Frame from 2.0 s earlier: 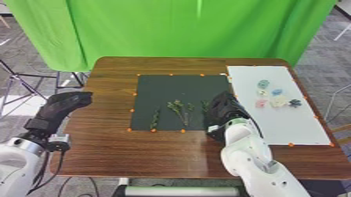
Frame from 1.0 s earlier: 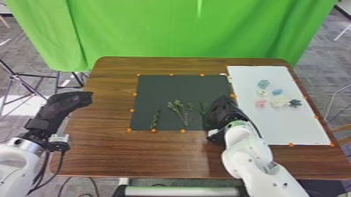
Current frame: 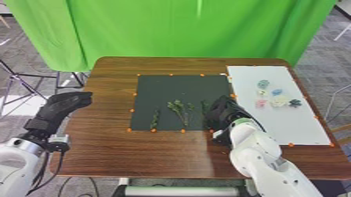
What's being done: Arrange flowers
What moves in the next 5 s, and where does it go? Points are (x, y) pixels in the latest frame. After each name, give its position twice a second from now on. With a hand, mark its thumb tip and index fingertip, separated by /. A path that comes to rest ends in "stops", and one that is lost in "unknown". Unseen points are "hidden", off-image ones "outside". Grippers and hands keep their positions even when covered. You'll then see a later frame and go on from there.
pink flower: (261, 103) (261, 103) (261, 103) (261, 103) (259, 102) (256, 98) (237, 96) (171, 99) (153, 111) (143, 118) (142, 117)
left robot hand: (89, 102)/(92, 94) (89, 102)/(92, 94) (89, 102)/(93, 95) (89, 103)/(92, 96) (86, 102)/(89, 94) (81, 100)/(84, 91) (71, 97)/(73, 88) (48, 91)/(47, 81) (61, 91)/(61, 82) (70, 92)/(71, 83) (73, 92)/(75, 84)
right robot hand: (207, 117)/(211, 112) (210, 110)/(215, 102) (232, 91)/(244, 85) (246, 93)/(260, 88) (250, 99)/(261, 95) (251, 98)/(256, 94) (236, 97)/(238, 93) (171, 100)/(173, 95) (153, 112)/(152, 107) (142, 118)/(139, 113) (143, 118)/(139, 113)

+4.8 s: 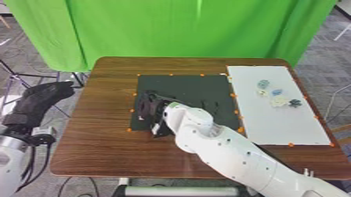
large white flower: (279, 101) (279, 101) (279, 101) (279, 101) (279, 101) (279, 101) (276, 103) (273, 98) (246, 82) (185, 71) (157, 87)
left robot hand: (72, 92)/(73, 83) (75, 92)/(78, 86) (74, 93)/(78, 86) (72, 96)/(74, 90) (74, 96)/(78, 89) (74, 97)/(78, 89) (74, 97)/(77, 89) (74, 97)/(77, 89) (73, 97)/(75, 89) (74, 97)/(76, 90) (81, 95)/(83, 87)
right robot hand: (143, 117)/(139, 113) (143, 118)/(138, 113) (156, 95)/(150, 90) (235, 73)/(239, 65) (261, 89)/(269, 82) (268, 106)/(275, 98) (270, 109)/(274, 103) (270, 103)/(271, 98) (245, 87)/(245, 81) (187, 75)/(185, 71) (159, 90)/(157, 86)

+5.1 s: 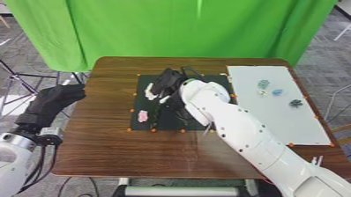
large white flower: (152, 91) (155, 100) stops
left robot hand: (83, 95)/(84, 86) (84, 93)/(86, 84) (84, 93)/(85, 84) (82, 93)/(84, 84) (81, 95)/(83, 86) (81, 97)/(82, 88) (81, 99)/(82, 90) (80, 100)/(81, 91) stops
right robot hand: (155, 94)/(152, 90) (157, 102)/(154, 98) (158, 101)/(153, 96) (168, 91)/(164, 83) (220, 43)/(225, 28) (248, 57)/(254, 44) (269, 87)/(274, 78) (287, 106)/(291, 101) (288, 92)/(292, 87) (287, 102)/(292, 97) (286, 112)/(292, 106)

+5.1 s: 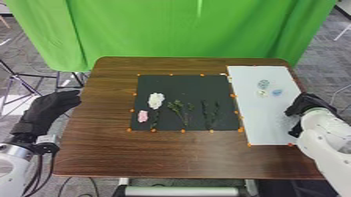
dark blue-grey flower: hidden hidden (206, 77) (169, 97) (170, 98) (171, 99) stops
right robot hand: (286, 114)/(292, 108) (245, 96)/(248, 91) (204, 78)/(204, 73) (167, 98)/(167, 93) (168, 99)/(168, 93) (169, 100)/(169, 94) (177, 95)/(179, 88) (196, 79)/(200, 69) (214, 63)/(222, 49) (230, 68)/(238, 54) (245, 86)/(252, 75)

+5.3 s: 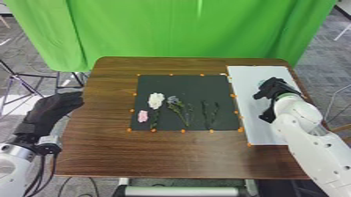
small white daisy: (262, 93) (262, 97) (258, 97) (235, 80) (190, 82) (186, 97) (185, 99) (186, 100) (187, 101) stops
left robot hand: (82, 102)/(83, 93) (81, 102)/(83, 93) (81, 102)/(82, 94) (81, 102)/(81, 94) (84, 100)/(83, 89) (87, 106)/(87, 95) (90, 107)/(90, 96) stops
right robot hand: (254, 97)/(260, 88) (257, 99)/(262, 93) (255, 97)/(259, 94) (233, 81)/(237, 77) (190, 83)/(190, 78) (188, 98)/(185, 94) (187, 101)/(182, 96) (189, 101)/(181, 94) (212, 83)/(211, 74) (244, 65)/(256, 55) (263, 86)/(276, 78)

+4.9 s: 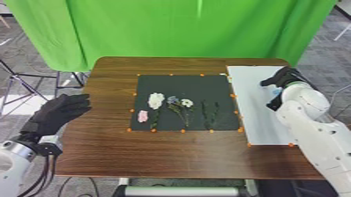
light blue flower: (277, 92) (277, 92) hidden hidden (215, 84) (212, 94) (210, 101) stops
right robot hand: (261, 84)/(275, 76) (269, 94)/(280, 87) (273, 95)/(278, 92) (246, 90)/(249, 86) (219, 86)/(221, 80) (211, 94)/(213, 89) (209, 102)/(209, 96) (208, 96)/(207, 88) (220, 82)/(225, 70) (242, 78)/(253, 66) (253, 87)/(263, 78)

